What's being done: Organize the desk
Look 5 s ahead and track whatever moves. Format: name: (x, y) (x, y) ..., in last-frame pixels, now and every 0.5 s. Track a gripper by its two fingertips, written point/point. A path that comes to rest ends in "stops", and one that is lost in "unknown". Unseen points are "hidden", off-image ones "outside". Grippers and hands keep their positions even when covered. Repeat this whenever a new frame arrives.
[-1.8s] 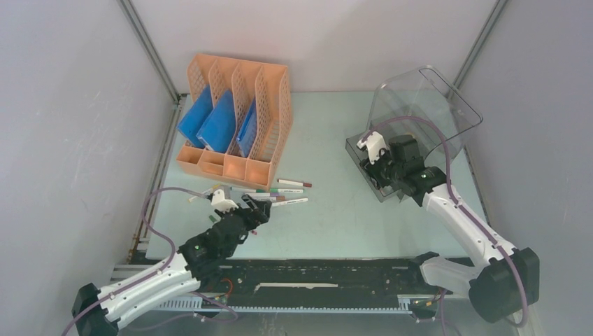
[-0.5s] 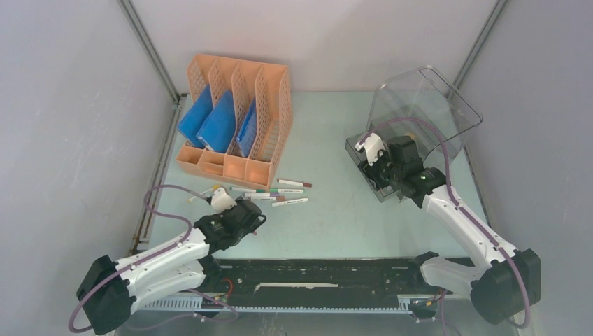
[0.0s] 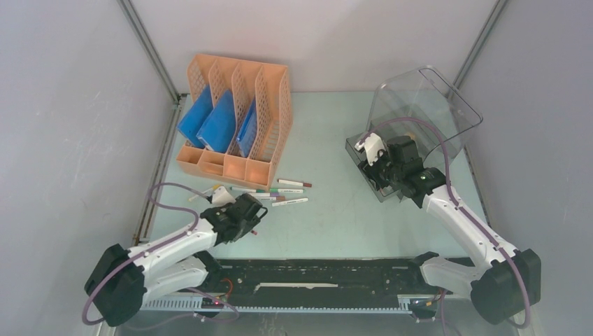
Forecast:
red pen: (241, 223) (252, 211) (252, 212) (258, 212) (274, 204) (289, 196) (313, 185) (335, 183) (344, 185) (345, 185) (357, 183)
robot's left gripper: (240, 229)/(253, 219) (254, 219)/(254, 219) (253, 219)/(253, 219) (255, 226)/(255, 226) (266, 221)/(266, 221) (290, 206)/(290, 206) (314, 189)/(314, 189) (337, 191)/(337, 191) (345, 195)/(345, 195) (344, 194)/(346, 196) (319, 184)/(337, 195)
robot's right gripper: (366, 177)/(375, 168) (366, 177)/(375, 168) (367, 176)/(375, 167) (366, 177)/(375, 167) (364, 179)/(372, 169) (353, 191)/(360, 180) (341, 201)/(344, 190) (342, 195)/(347, 183) (342, 186)/(347, 178) (342, 184)/(342, 184) (355, 183)/(355, 183)

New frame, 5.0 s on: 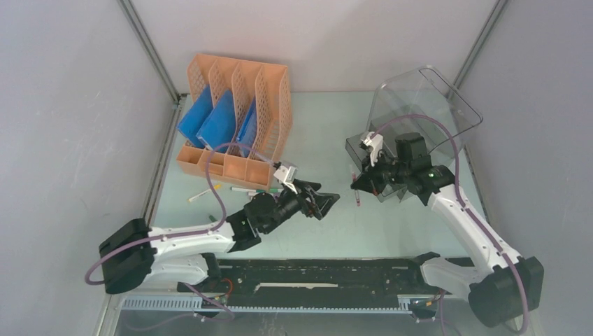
red pen: (356, 184) (374, 162) hidden hidden hidden hidden hidden hidden hidden hidden hidden
smoky plastic pen drawer: (385, 160) (385, 160) (385, 160) (385, 160) (385, 160) (385, 160) (385, 160) (385, 160) (385, 160) (401, 150) (405, 148)
robot's left gripper: (322, 185)/(338, 195) (280, 184)/(302, 191) (270, 185)/(293, 192) (260, 188)/(284, 190) (250, 175)/(274, 173) (260, 163)/(280, 160) (253, 158)/(275, 160) (246, 160)/(269, 160) (242, 159)/(265, 159) (241, 158)/(264, 158) (247, 161)/(269, 162)
robot's right gripper: (353, 184)/(353, 184) (377, 164)/(377, 164) (370, 176)/(382, 165) (341, 202)/(346, 186) (339, 206)/(343, 191) (346, 202)/(350, 193) (352, 189)/(352, 189) (354, 187)/(354, 187) (362, 184)/(362, 184) (382, 177)/(390, 169) (370, 182)/(379, 172)

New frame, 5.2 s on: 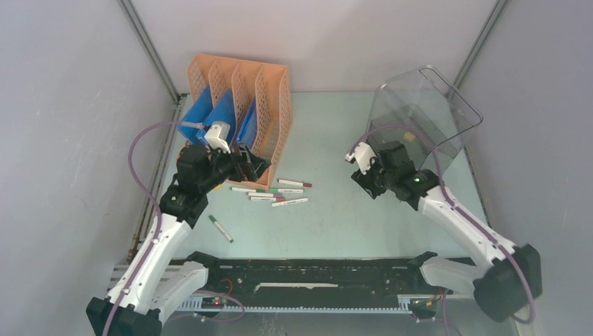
smoky plastic marker drawer: (402, 159) (402, 159) (402, 159) (402, 159) (402, 159) (402, 159) (402, 159) (386, 167) (378, 171) stops
robot's left gripper: (249, 159)/(269, 161) (278, 165)/(294, 170) (316, 178)/(332, 177) (353, 176)/(366, 170) (378, 171)/(384, 166) (383, 171)/(387, 166) (387, 169)/(387, 169) (369, 178)/(369, 178) (339, 195)/(347, 192) (313, 197)/(326, 197) (285, 200)/(304, 204)
robot's right gripper: (364, 186)/(372, 175) (365, 185)/(373, 172) (364, 185)/(373, 172) (369, 175)/(380, 163) stops

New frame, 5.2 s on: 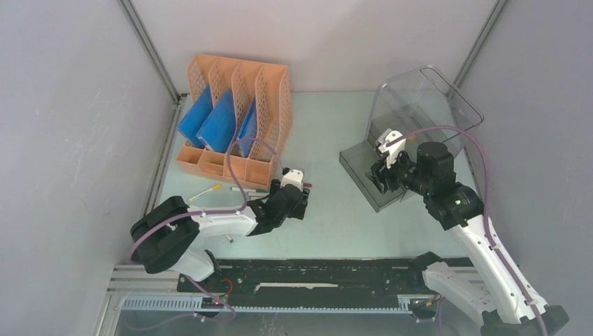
white marker: hidden hidden (296, 211) (306, 214) (318, 209) (328, 191) (337, 177) (341, 174) stops
robot's left gripper: (284, 198)/(302, 204) (289, 199)/(302, 205) (300, 203)/(304, 204) (312, 208)/(312, 208) (322, 206)/(322, 206) (333, 183)/(333, 183) (340, 168)/(340, 168) stops
robot's right gripper: (366, 174)/(377, 162) (367, 174)/(378, 162) (366, 174)/(377, 162) (366, 174)/(377, 162) (362, 177)/(372, 165) (356, 184)/(365, 171) (348, 192)/(354, 179) (342, 188)/(350, 178) (334, 188)/(343, 180) (335, 185)/(340, 181) (338, 182)/(339, 181)

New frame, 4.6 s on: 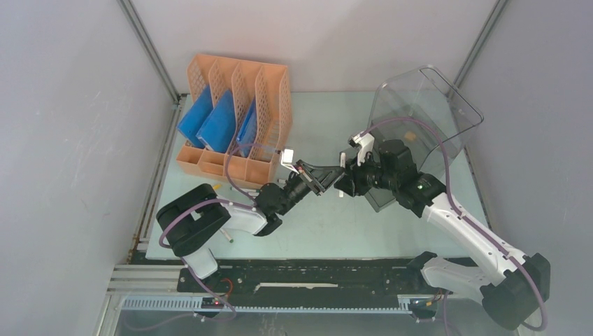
white marker: (342, 174) (341, 174) (343, 176) (347, 177) hidden hidden hidden (372, 186) stops
robot's left gripper: (343, 168)/(343, 168) (341, 167)/(344, 169) (318, 171)/(327, 177) (293, 174)/(310, 183) (269, 190)/(290, 195) (259, 198)/(279, 199) (249, 208)/(270, 205) (239, 212)/(260, 204) (228, 220)/(249, 208) (221, 226)/(240, 212) (222, 230)/(235, 220)
robot's right gripper: (335, 185)/(339, 181) (337, 182)/(338, 181) (339, 182)/(340, 181) (351, 182)/(352, 180) (367, 178)/(369, 177) (375, 180)/(377, 179) (375, 182)/(378, 181) (376, 182)/(382, 177) (371, 185)/(379, 177) stops

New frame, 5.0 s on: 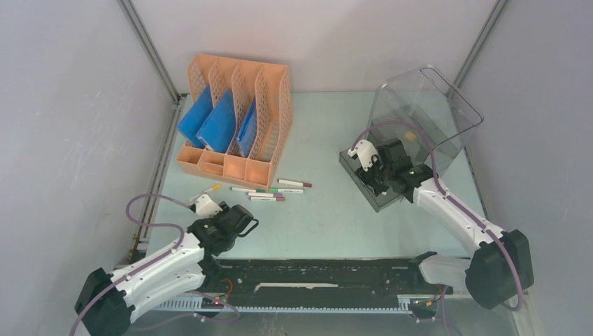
green-capped marker: hidden hidden hidden hidden (226, 220) (226, 219) (232, 221) (248, 215) (271, 203) (304, 187) (327, 182)
robot's left gripper: (222, 231)/(235, 220) (220, 229)/(236, 217) (212, 234)/(229, 219) (219, 231)/(230, 221) (225, 225)/(232, 220) (231, 222)/(233, 220) (239, 222)/(240, 222) (249, 220)/(250, 220) (271, 207)/(271, 206) (305, 193)/(306, 193) (336, 183)/(336, 183)
robot's right gripper: (368, 186)/(376, 176) (367, 186)/(375, 176) (367, 186)/(375, 176) (368, 184)/(376, 174) (368, 182)/(377, 172) (369, 181)/(379, 170) (369, 180)/(379, 169) (366, 181)/(375, 170) (358, 188)/(367, 176) (352, 195)/(358, 183) (347, 193)/(353, 183)

